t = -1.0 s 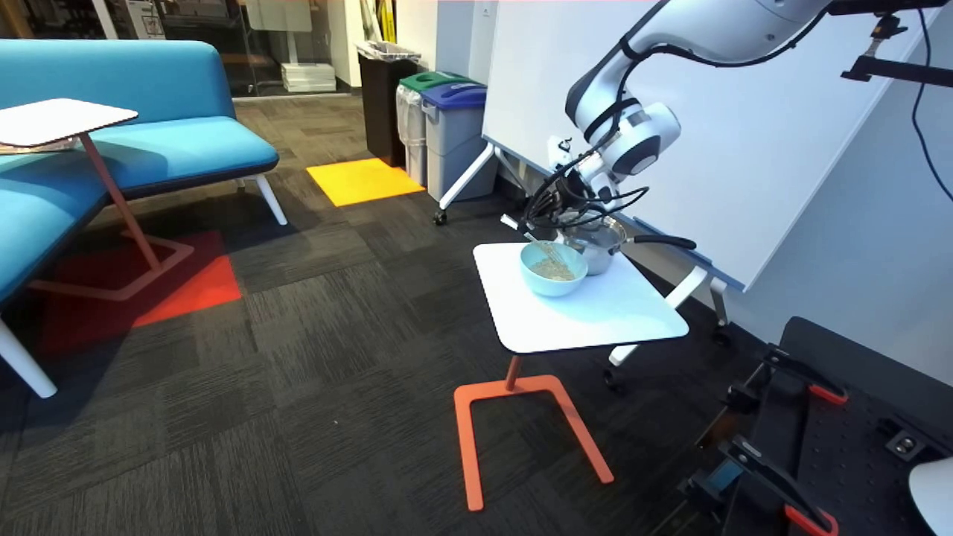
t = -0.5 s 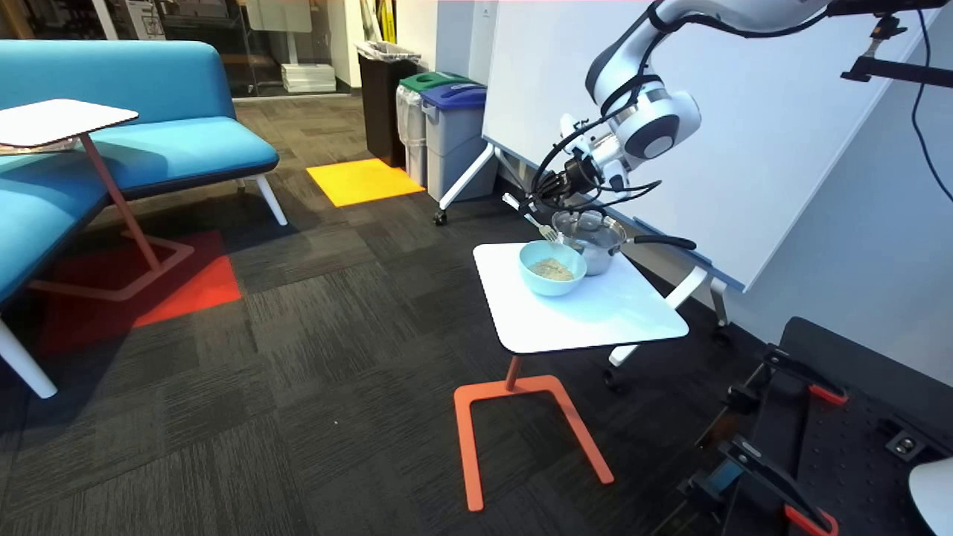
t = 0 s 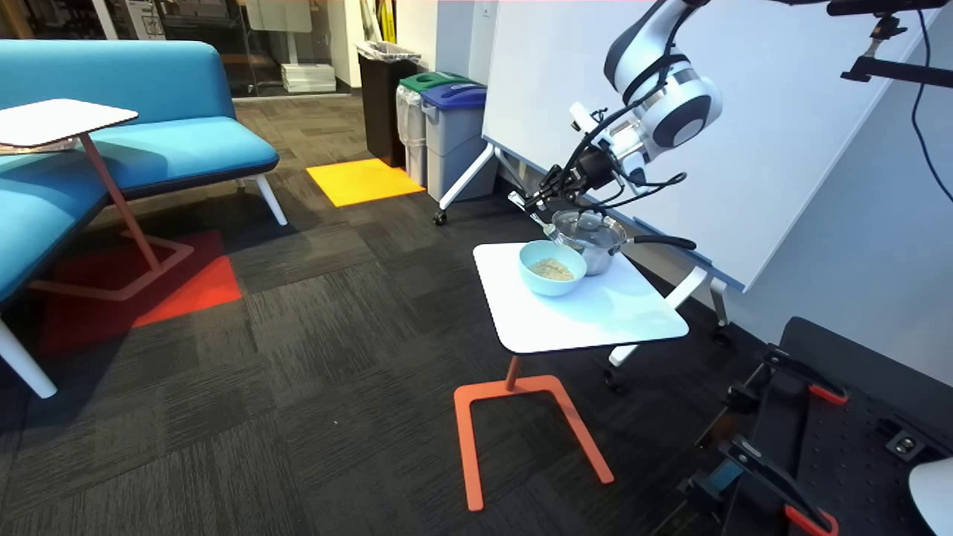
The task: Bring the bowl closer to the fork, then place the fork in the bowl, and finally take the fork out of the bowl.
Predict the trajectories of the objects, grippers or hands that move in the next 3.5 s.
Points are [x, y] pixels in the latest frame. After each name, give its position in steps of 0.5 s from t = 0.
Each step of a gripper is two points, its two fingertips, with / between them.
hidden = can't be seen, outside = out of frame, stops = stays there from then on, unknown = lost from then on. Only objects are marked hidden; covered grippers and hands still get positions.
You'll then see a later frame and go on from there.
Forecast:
silver fork: [535, 216] [582, 244] [621, 268] [623, 290] [616, 304] [608, 310] stops
gripper: [527, 213]/[526, 211] [569, 239]/[568, 238] [606, 266]/[605, 264] [610, 296]/[608, 294] [606, 308]/[604, 307] [605, 308]/[593, 294] [617, 295]/[596, 273] [638, 261]/[615, 236]

